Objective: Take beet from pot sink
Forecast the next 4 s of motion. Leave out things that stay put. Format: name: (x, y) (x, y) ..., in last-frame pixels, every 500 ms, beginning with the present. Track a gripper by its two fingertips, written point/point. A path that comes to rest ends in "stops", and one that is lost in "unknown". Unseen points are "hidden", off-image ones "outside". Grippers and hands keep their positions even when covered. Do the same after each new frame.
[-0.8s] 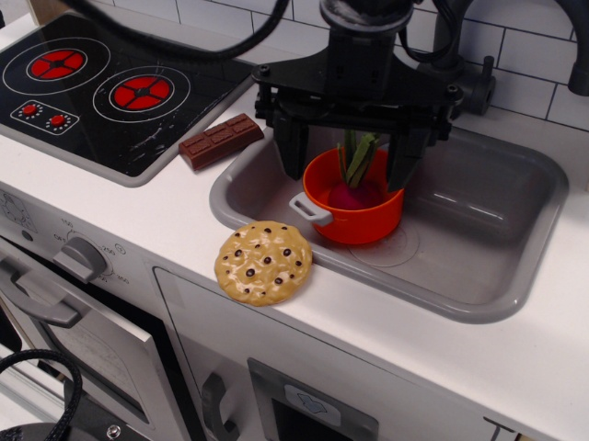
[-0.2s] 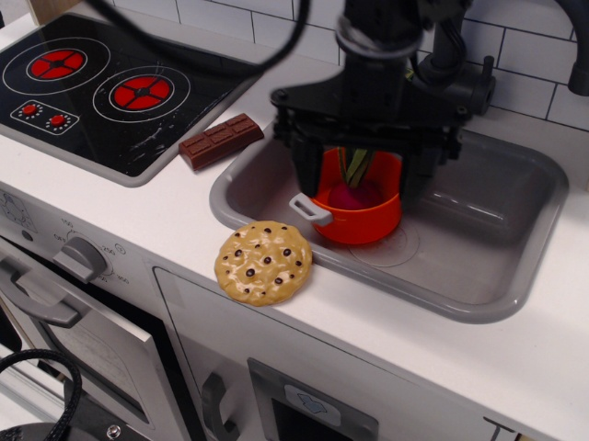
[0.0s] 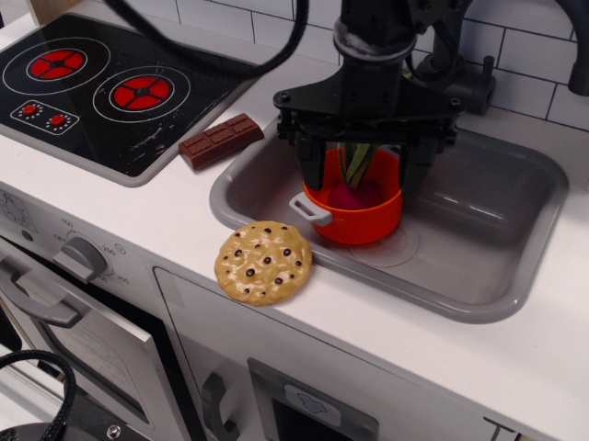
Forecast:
purple toy beet with green stalks: (356, 183) (356, 183) (356, 183) (362, 183) (366, 180) (381, 151) (438, 195) (468, 233) (465, 240)
black robot gripper: (314, 189)/(407, 194) (332, 172)/(409, 170) (337, 175)/(399, 172) (356, 171)/(389, 169) (364, 164)/(384, 162) (377, 125)/(396, 122) (439, 169)/(459, 166) (473, 212)/(493, 209) (469, 221)/(517, 214)

